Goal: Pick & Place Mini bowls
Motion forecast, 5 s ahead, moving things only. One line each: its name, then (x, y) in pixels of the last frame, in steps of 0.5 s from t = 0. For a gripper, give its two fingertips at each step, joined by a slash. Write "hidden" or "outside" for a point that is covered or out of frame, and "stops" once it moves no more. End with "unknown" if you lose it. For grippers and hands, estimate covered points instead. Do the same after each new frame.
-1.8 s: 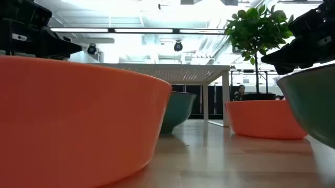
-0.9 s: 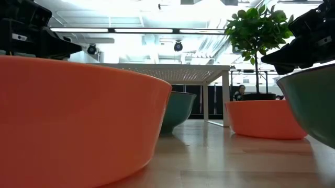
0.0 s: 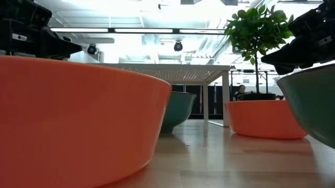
robot's right gripper: (261, 61)/(261, 61) (261, 61)/(261, 61) (261, 61)/(261, 61) (257, 63)/(257, 63) (257, 62)/(257, 62) (257, 53)/(257, 53) (259, 44)/(259, 44) (301, 56)/(301, 56) (320, 79)/(319, 83) (291, 99)/(297, 103) (274, 110)/(280, 113)

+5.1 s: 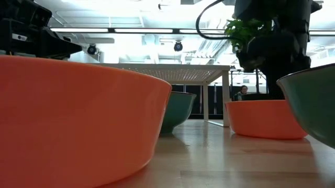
orange bowl: (269, 119) (271, 119) (277, 119) (284, 100) (267, 52) (241, 30) (212, 30) (198, 42) (194, 55) (194, 58) (195, 60)
robot's right gripper: (275, 113)/(281, 116) (279, 115)/(283, 117) (287, 116)/(287, 117) (294, 108)/(294, 108) (266, 61)/(266, 61) (236, 25)/(237, 25) (210, 32)/(210, 32) (202, 53)/(202, 53) (200, 59)/(200, 59) (202, 68)/(202, 68) (200, 70)/(201, 71)

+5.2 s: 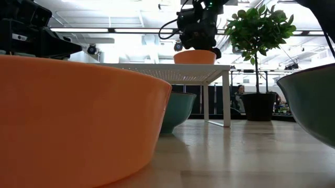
robot's right gripper: (200, 68)/(202, 71) (197, 52)/(200, 55) (195, 27)/(197, 31) (197, 13)/(198, 18) outside/(205, 6) (260, 25)/(252, 33) (317, 25)/(303, 40) outside/(322, 67) outside/(330, 94) outside outside

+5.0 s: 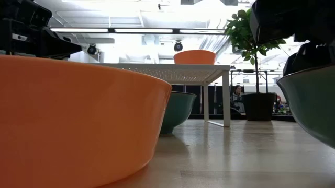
green footed bowl: (323, 107) (325, 106) (332, 101) (323, 38) (243, 1) (214, 1) (167, 4) (161, 19) (154, 34) (155, 28) (159, 17)
robot's right gripper: outside outside outside outside outside outside (171, 8)/(171, 8) (156, 25)/(156, 25) (155, 42)/(155, 42) (165, 29)/(165, 29) (164, 21)/(164, 21)

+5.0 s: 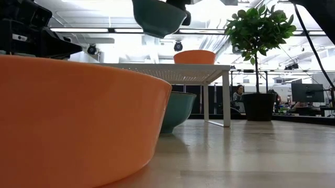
green footed bowl: (159, 17) (160, 16) (149, 16) (141, 16) (150, 22) (166, 24) (171, 9) (173, 9) (176, 15) (179, 15) (181, 16)
robot's left gripper: (80, 50)/(80, 50) (78, 50)/(78, 50) (81, 41)/(79, 41) (85, 12)/(75, 5) outside/(96, 2) outside outside/(116, 10) (138, 5)/(125, 18) outside/(119, 10) (141, 1)/(126, 17) outside/(122, 15)
robot's right gripper: (164, 21)/(164, 21) (164, 21)/(164, 21) (160, 19)/(160, 19) (144, 16)/(144, 16) (153, 25)/(153, 25) (177, 28)/(177, 28) (172, 15)/(172, 15) (179, 13)/(179, 13) (174, 32)/(174, 32) (174, 31)/(174, 31) (178, 23)/(178, 23)

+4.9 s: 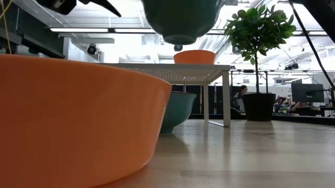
green footed bowl: (182, 15) (175, 21) (169, 25) (164, 28) (161, 33) (160, 32) (159, 20) (156, 19) (153, 20) (148, 26) (144, 31)
robot's left gripper: outside/(122, 15) outside/(128, 13) (129, 21)/(114, 32) (123, 27)/(108, 37) (131, 24)/(118, 34) (135, 21)/(122, 32) (144, 26)/(130, 37) (141, 32)/(137, 35) (138, 34)/(136, 35) (137, 34)/(136, 35) (126, 44)/(125, 44)
robot's right gripper: (177, 24)/(177, 24) (175, 33)/(175, 33) (175, 35)/(175, 35) (170, 40)/(170, 40) (167, 41)/(167, 41) (167, 40)/(167, 40) (164, 33)/(164, 33) (164, 30)/(164, 30) (163, 26)/(164, 28) (172, 15)/(174, 25) outside

